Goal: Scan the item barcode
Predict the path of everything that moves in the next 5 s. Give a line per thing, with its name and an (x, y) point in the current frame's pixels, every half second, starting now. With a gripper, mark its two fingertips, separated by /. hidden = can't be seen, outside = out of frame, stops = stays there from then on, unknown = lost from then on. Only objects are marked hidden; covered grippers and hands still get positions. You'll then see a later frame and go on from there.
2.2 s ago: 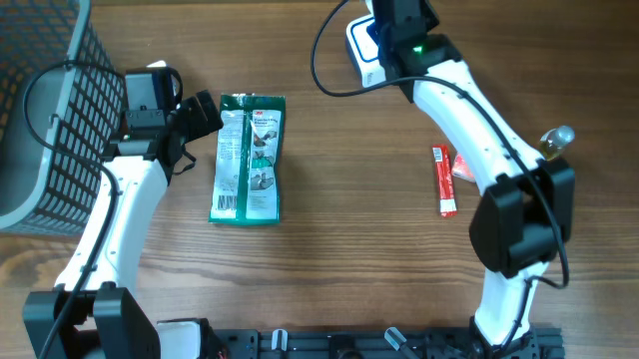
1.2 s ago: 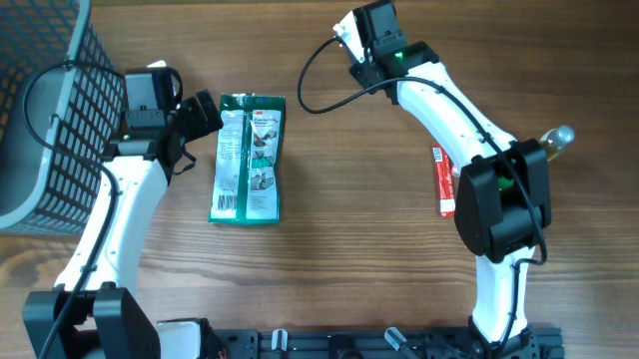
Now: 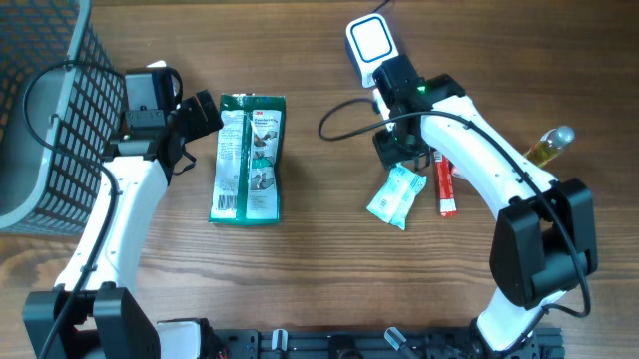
green 3M glove package: (248, 160) (248, 160) (248, 160) (248, 160) (248, 160) (251, 160) (251, 160) (303, 160) stops
small mint-green packet: (397, 195) (406, 195) (443, 192) (446, 187) stops
red stick pack: (444, 181) (444, 181) hidden (461, 166) stops
small pink packet: (471, 163) hidden (481, 153) stops
robot's right gripper: (387, 158)/(413, 148) (370, 189)/(372, 189) (422, 184)/(433, 184) (303, 177)/(328, 175) (255, 172)/(282, 164) (274, 176)/(289, 171) (272, 175)/(273, 175) (330, 175)/(333, 175) (332, 169)/(339, 169) (331, 167)/(334, 166) (324, 171)/(342, 166)

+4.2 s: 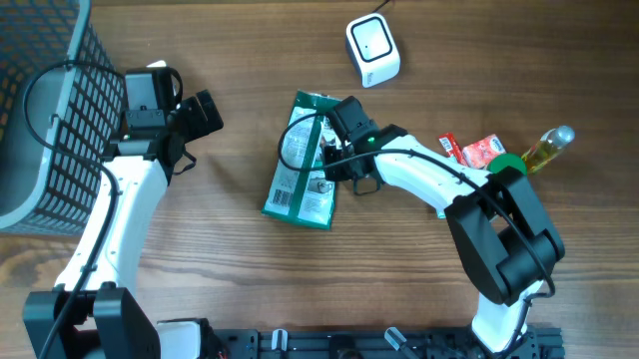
green 3M glove package: (308, 161) (306, 161) (305, 161) (304, 162) (304, 161) (304, 161) (302, 159) (299, 156) (297, 155) stops
robot's left gripper: (167, 125)/(211, 105) (167, 125)/(211, 105) (179, 125)/(222, 106) (262, 161)/(262, 161) (284, 183)/(284, 183) (284, 182)/(285, 182) (284, 182)/(284, 182) (284, 182)/(284, 182) (280, 179)/(280, 179) (277, 173)/(277, 173) (276, 172)/(276, 172)
robot's right gripper: (330, 168)/(338, 167) (328, 159)/(329, 159) (322, 177)/(342, 173) (329, 171)/(348, 169) (328, 173)/(346, 171) (319, 178)/(334, 176) (306, 182)/(317, 182) (302, 187)/(308, 187) (300, 177)/(309, 176) (289, 196)/(303, 195) (299, 172)/(314, 171)

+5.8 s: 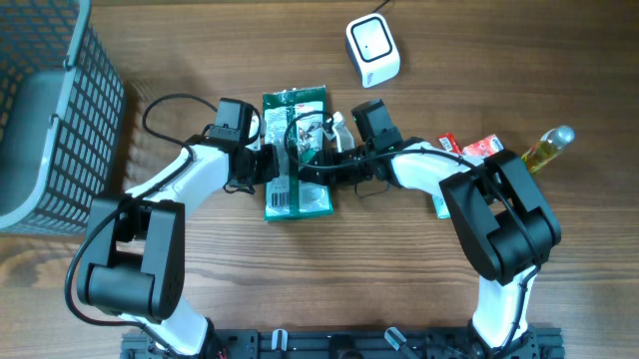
green 3M glove package: (297, 154) (295, 152) (295, 152) (295, 152) (303, 156) (294, 81) (319, 37) (340, 17) (343, 18) (346, 25) (363, 45)
robot's left gripper: (275, 172)/(275, 172) (275, 172)/(275, 172) (273, 171)/(275, 170) (199, 153)/(236, 133) (192, 157)/(229, 135) stops
robot's right gripper: (300, 176)/(313, 177) (289, 182)/(302, 181) (293, 184)/(293, 184) (293, 185)/(294, 185) (299, 189)/(300, 189) (338, 116)/(338, 115) (353, 49)/(353, 48) (367, 17)/(368, 17) (369, 19)/(369, 19) (373, 41)/(373, 40) (365, 50)/(366, 50)

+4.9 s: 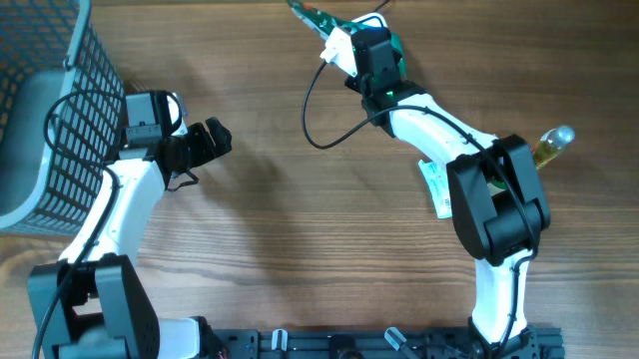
green 3M glove package: (349, 35) (399, 74) (440, 111) (431, 138) (428, 145) stops
robot's right gripper: (366, 51)/(366, 51) (376, 34)/(377, 33) (448, 166)/(451, 166) (443, 169)/(496, 167) (419, 146)/(469, 150) (413, 112)/(462, 116) (425, 94)/(478, 99) (499, 106)/(568, 107) (549, 201)/outside (449, 187)/(514, 169) (443, 189)/(496, 180)

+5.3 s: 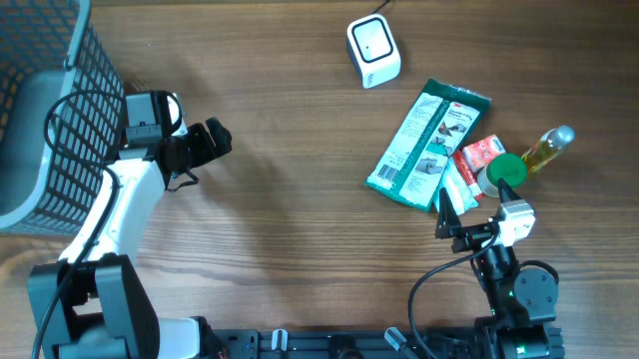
robot's left gripper: (191, 158)/(229, 136) (191, 158)/(229, 136) (153, 122)/(200, 104) (120, 174)/(179, 166) (129, 228)/(187, 225) (116, 176)/(177, 186) (147, 174)/(199, 178) (175, 193)/(220, 187) stops

